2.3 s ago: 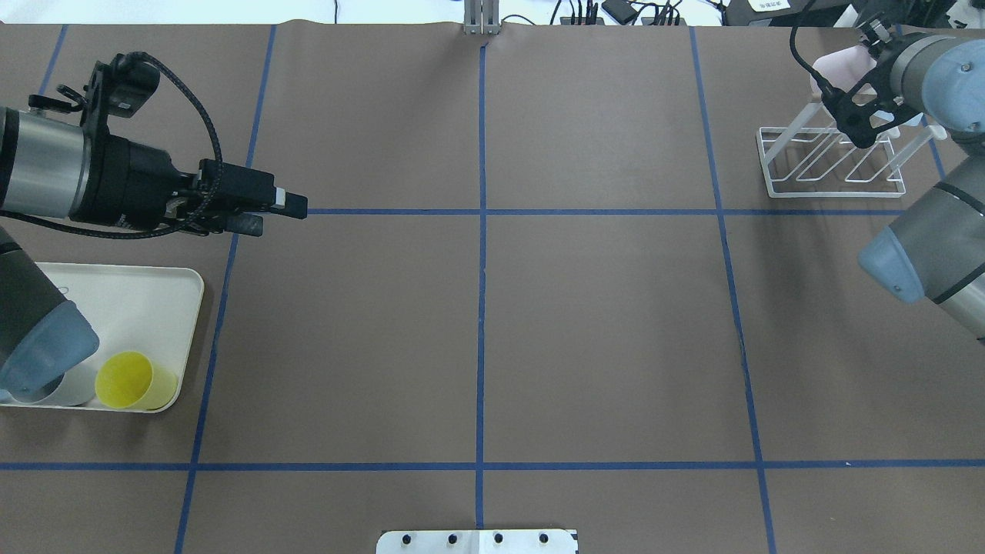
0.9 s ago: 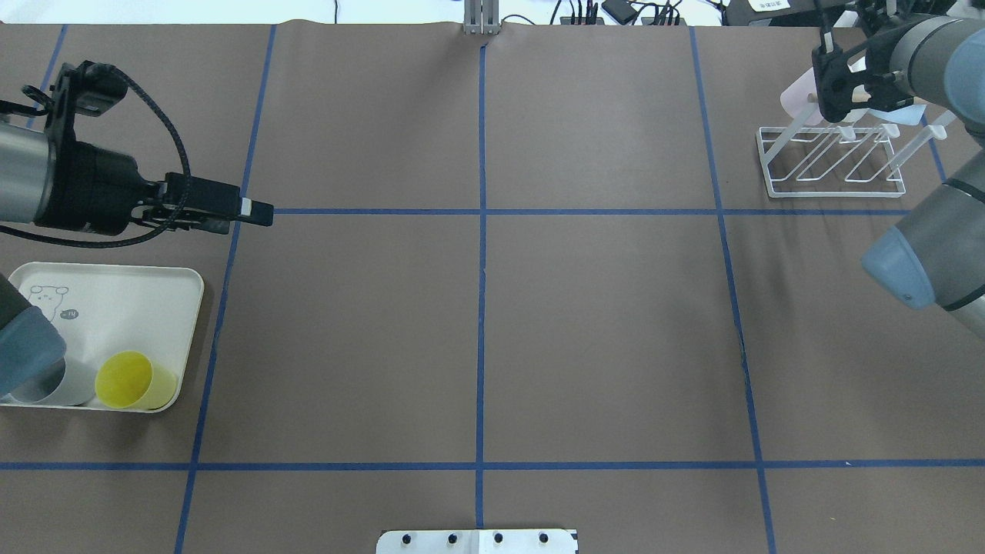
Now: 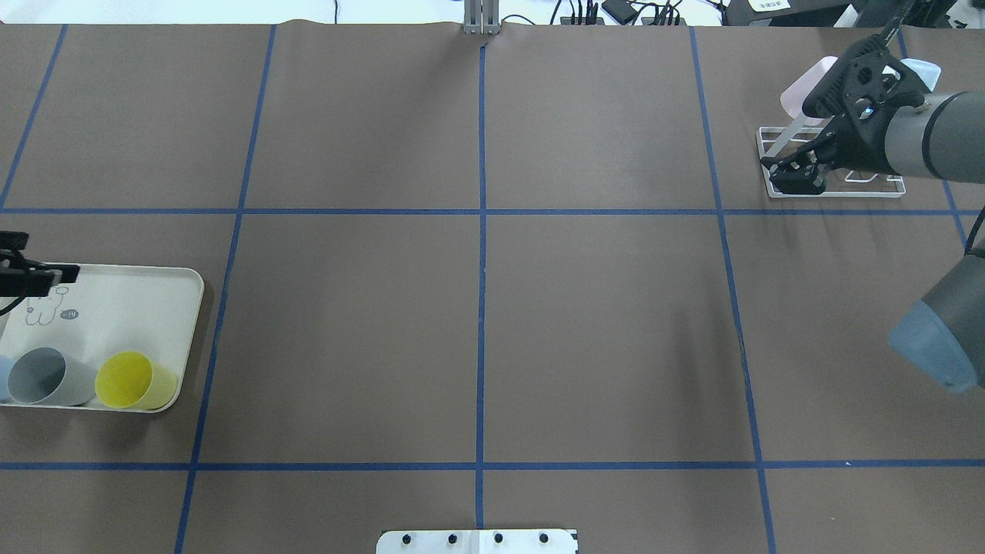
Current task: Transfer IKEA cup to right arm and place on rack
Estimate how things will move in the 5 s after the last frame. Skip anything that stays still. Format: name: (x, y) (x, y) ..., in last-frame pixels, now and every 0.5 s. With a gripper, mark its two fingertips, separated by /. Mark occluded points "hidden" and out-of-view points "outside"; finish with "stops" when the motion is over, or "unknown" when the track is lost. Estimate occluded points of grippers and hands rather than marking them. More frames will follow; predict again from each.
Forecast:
light blue cup: (0, 380) (0, 380) (0, 380) (0, 380) (0, 380) (0, 383) (0, 384) (6, 314) (11, 244) (108, 162) (262, 169)
robot's left gripper: (23, 240)/(72, 271) outside outside outside outside outside outside outside outside (67, 152)/(68, 151) (240, 193)/(241, 191)
robot's right gripper: (766, 162)/(810, 108) (732, 190)/(776, 142) (730, 192)/(773, 144) (731, 193)/(773, 145) (732, 192)/(775, 144) (731, 192)/(774, 143) (730, 192)/(773, 143) (714, 189)/(756, 140) (658, 197)/(695, 144) (632, 200)/(668, 146) (570, 226)/(606, 168)

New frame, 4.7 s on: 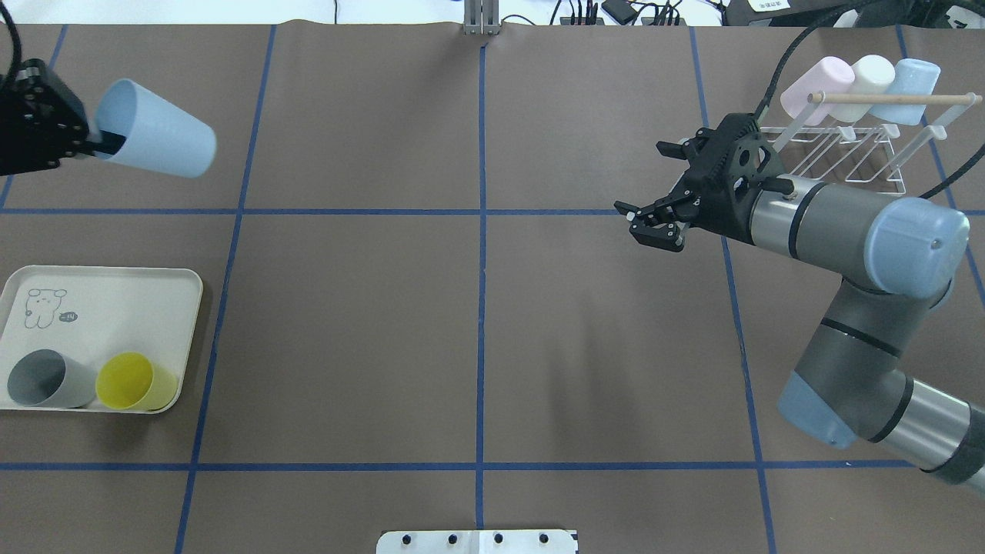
light blue cup: (154, 131) (325, 192) (389, 218) (436, 238) (456, 246) (458, 245) (459, 246) (459, 250) (459, 252) (461, 254) (466, 258)
robot's left gripper: (127, 154)/(128, 152) (297, 220)/(298, 218) (386, 265)/(387, 263) (424, 275)/(424, 273) (428, 273)/(429, 271) (427, 270)/(428, 268) (428, 270)/(429, 268) (428, 269)/(429, 268) (429, 269)/(430, 267) (427, 271)/(431, 265) (401, 289)/(438, 236)
robot's right gripper: (617, 205)/(655, 151) (534, 238)/(569, 178) (494, 237)/(528, 178) (483, 246)/(512, 190) (471, 290)/(499, 220) (470, 302)/(497, 230) (464, 310)/(491, 237) (457, 316)/(484, 240) (457, 313)/(482, 242) (464, 305)/(485, 246) (473, 306)/(491, 254)

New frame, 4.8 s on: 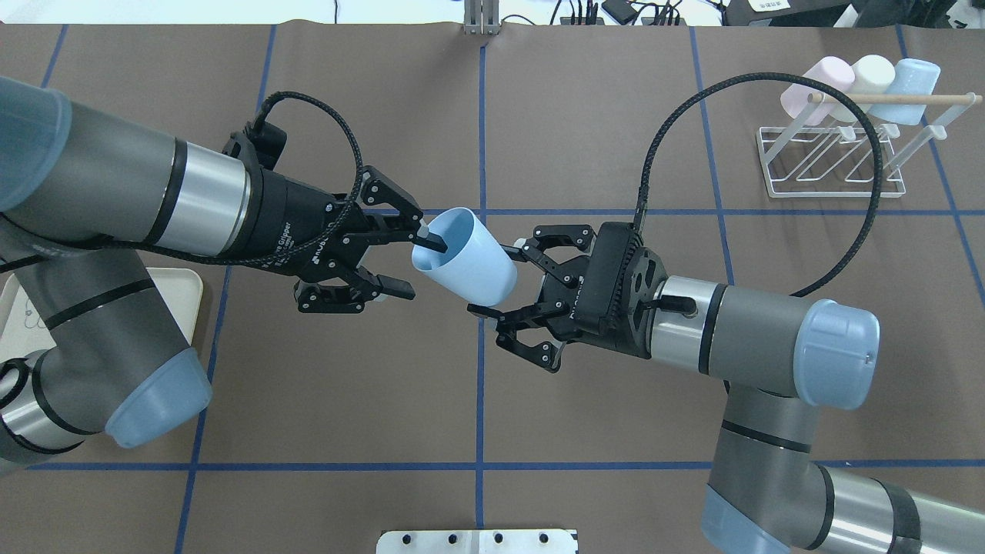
light blue cup: (465, 259) (468, 257) (522, 191) (614, 114) (711, 85) (823, 77) (848, 86) (873, 95) (868, 104) (860, 113) (854, 120)
robot's left gripper: (414, 285)/(439, 248) (365, 282)/(410, 223) (290, 266)/(337, 224) (280, 264)/(327, 225) stops
robot's right gripper: (471, 306)/(490, 253) (474, 305)/(493, 253) (510, 257)/(531, 209) (628, 160)/(651, 116) (754, 117)/(769, 68) (871, 97)/(867, 48) (955, 85)/(931, 44) (940, 98)/(911, 61) (927, 107)/(898, 72) (920, 114)/(890, 80) (913, 118)/(883, 85)

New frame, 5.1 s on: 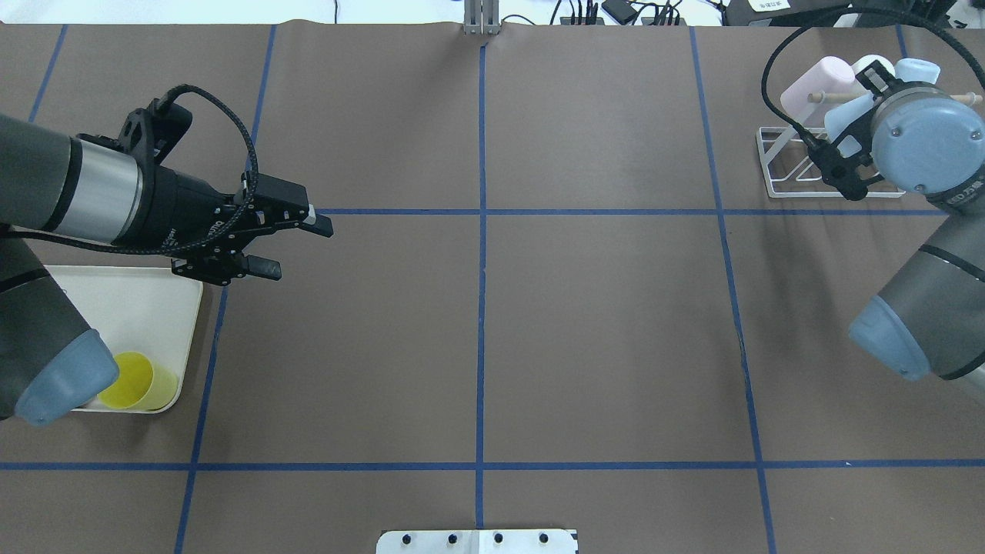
light blue cup: (853, 122) (843, 138) (833, 151) stops
robot's left gripper: (281, 268)/(328, 230) (282, 269)/(329, 230) (281, 268)/(328, 229) (264, 256)/(311, 219) (167, 219)/(214, 206) (80, 185)/(128, 193) (101, 170)/(143, 173) (166, 163)/(202, 171) (130, 192)/(167, 210) (16, 230)/(65, 259) outside/(40, 309)
robot's right gripper: (913, 118)/(882, 86) (910, 119)/(879, 85) (913, 124)/(870, 77) (872, 119)/(847, 59) (791, 150)/(812, 82) (727, 185)/(771, 130) (724, 190)/(769, 135) (721, 189)/(768, 135) (718, 189)/(764, 136) stops

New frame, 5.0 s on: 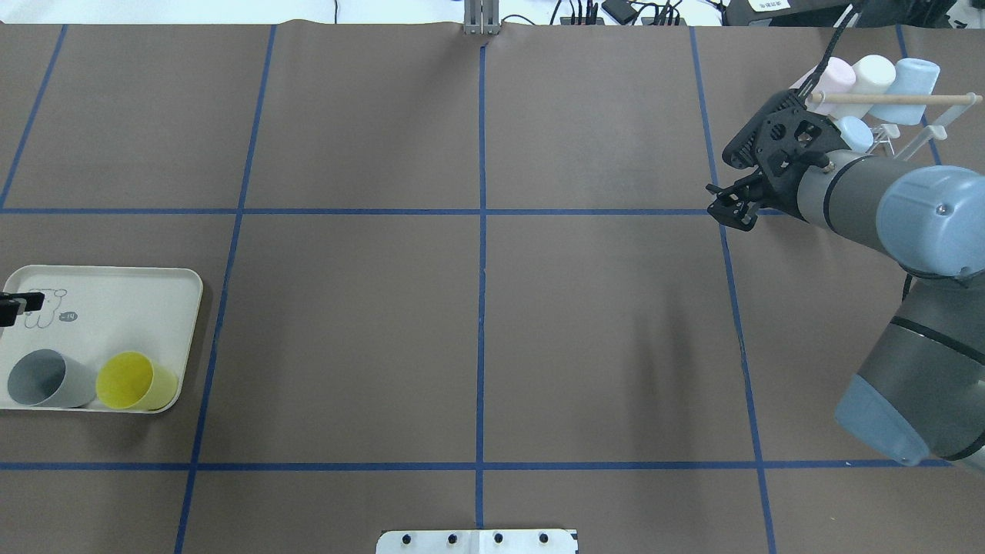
grey cup: (51, 379) (51, 379) (51, 379) (53, 379) (54, 379) (54, 378) (54, 375) (62, 357) (123, 274) (210, 219) (298, 165)
robot's left gripper: outside/(40, 307) (9, 325)/(54, 354) outside/(17, 390) (5, 351)/(42, 378) (12, 351)/(45, 375) (31, 354)/(47, 365) (37, 358)/(39, 360) (26, 329)/(28, 330) (105, 261)/(106, 262) (193, 203)/(194, 201) (279, 177)/(280, 175)
robot's right gripper: (712, 189)/(760, 136) (712, 189)/(760, 136) (712, 189)/(760, 136) (712, 189)/(760, 137) (712, 189)/(759, 136) (712, 189)/(759, 137) (712, 189)/(759, 136) (705, 187)/(754, 136) (668, 195)/(717, 147) (589, 203)/(638, 157) (502, 234)/(551, 183)

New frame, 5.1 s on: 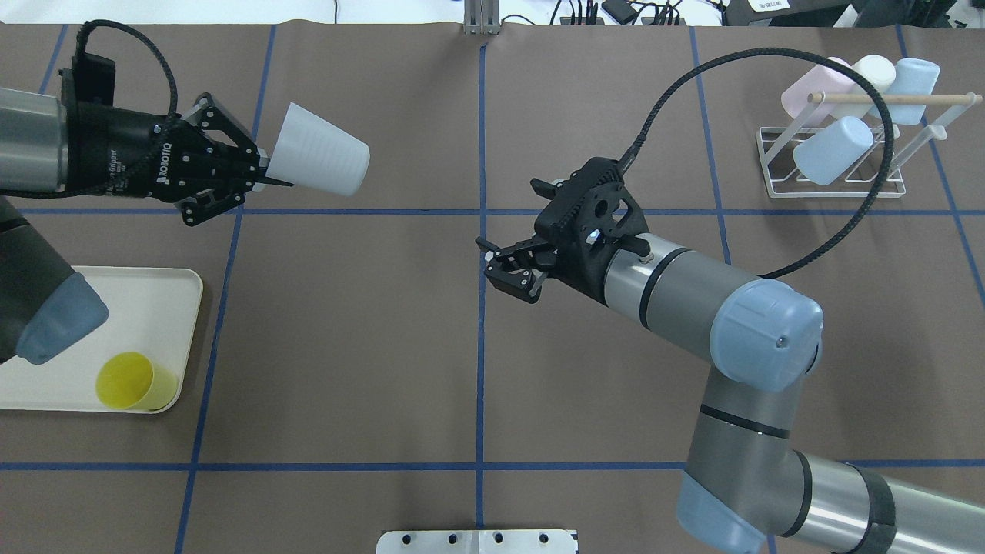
grey cup: (317, 152) (365, 169) (396, 190) (412, 209) (421, 225) (424, 228) (425, 229) (425, 228) (425, 221) (427, 216) (429, 210)
robot's left gripper: (292, 176)/(293, 173) (338, 192)/(339, 189) (368, 212)/(369, 209) (384, 233)/(386, 230) (392, 246)/(393, 243) (394, 248)/(395, 245) (396, 249)/(397, 246) (396, 249)/(397, 246) (398, 248)/(400, 245) (400, 247)/(403, 242) (384, 248)/(400, 220)
robot's right gripper: (485, 241)/(534, 188) (448, 266)/(491, 202) (433, 271)/(473, 204) (429, 271)/(469, 202) (429, 272)/(468, 203) (428, 271)/(468, 202) (427, 270)/(467, 199) (428, 263)/(461, 203) (429, 260)/(461, 203) (432, 256)/(460, 203) (435, 251)/(462, 200)

